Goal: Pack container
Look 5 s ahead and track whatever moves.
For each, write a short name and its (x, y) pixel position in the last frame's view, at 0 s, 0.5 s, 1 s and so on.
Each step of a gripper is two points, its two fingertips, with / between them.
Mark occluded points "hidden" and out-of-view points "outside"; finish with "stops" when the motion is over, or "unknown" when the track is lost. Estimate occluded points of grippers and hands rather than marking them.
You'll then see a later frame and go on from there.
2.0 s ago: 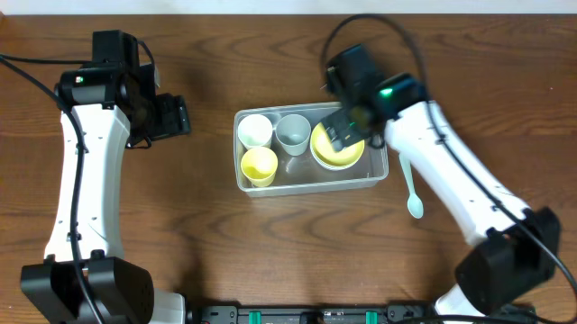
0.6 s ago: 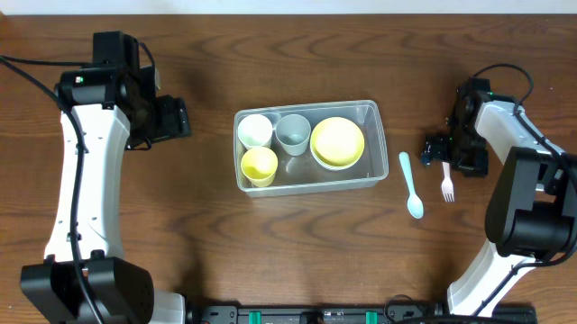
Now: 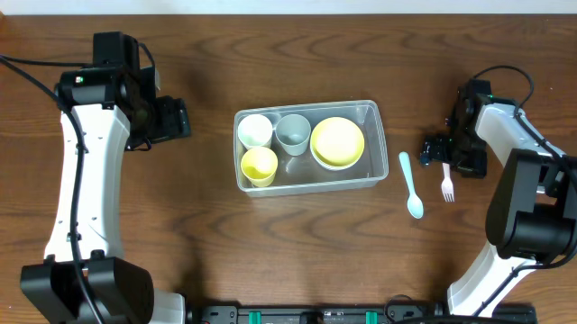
pale pink plastic fork: (445, 169) (445, 169) (445, 169) (445, 169) (447, 169) (448, 168) hidden (323, 153) (321, 185) stops
robot's right gripper: (424, 165)/(462, 175) (421, 168)/(460, 179) (429, 171)/(460, 181) (440, 174)/(452, 178) (444, 175)/(449, 177) (443, 170)/(446, 171) (372, 114)/(374, 112) (326, 159)/(326, 156) (323, 190)/(329, 156) (333, 145)/(358, 110) (403, 139)/(449, 136)

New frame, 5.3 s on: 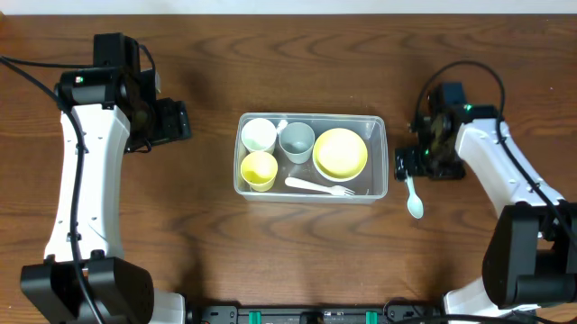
light blue plastic spoon: (411, 185) (411, 185) (411, 185) (415, 163) (418, 140) (404, 128) (332, 156) (318, 189) (316, 193) stops
robot's left gripper: (146, 142)/(186, 132) (146, 142)/(186, 132) (146, 142)/(186, 132) (147, 142)/(186, 132) (146, 142)/(186, 132) (146, 142)/(186, 132) (146, 142)/(186, 132) (146, 142)/(186, 132) (147, 142)/(187, 132) (174, 114)/(221, 115) (164, 118)/(213, 119)
robot's right gripper: (396, 177)/(434, 176) (397, 190)/(432, 189) (403, 188)/(427, 187) (412, 183)/(417, 183) (413, 182)/(416, 182) (401, 101)/(404, 100) (323, 159)/(324, 156) (313, 185)/(319, 168) (326, 130)/(351, 112) (426, 80)/(477, 84) (438, 86)/(490, 94)

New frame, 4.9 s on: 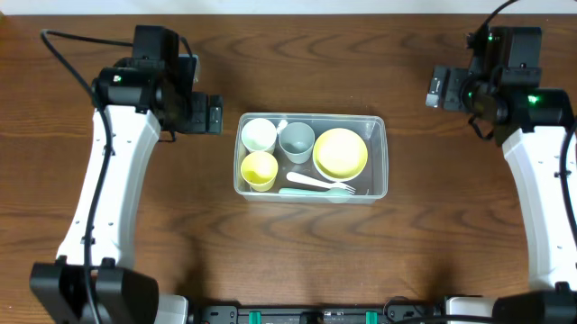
robot's left gripper: (168, 119)/(216, 120) (140, 165)/(196, 167) (131, 227)/(190, 231) (131, 228)/(190, 232) (131, 228)/(190, 232) (132, 229)/(190, 232) (132, 229)/(190, 232) (132, 229)/(190, 232) (130, 232)/(188, 233) (147, 204)/(197, 203) (152, 181)/(200, 181)
robot's right gripper: (433, 82)/(484, 88) (442, 135)/(496, 145) (428, 195)/(477, 204) (427, 195)/(476, 205) (431, 193)/(481, 202) (424, 175)/(476, 174) (414, 182)/(465, 178) stops

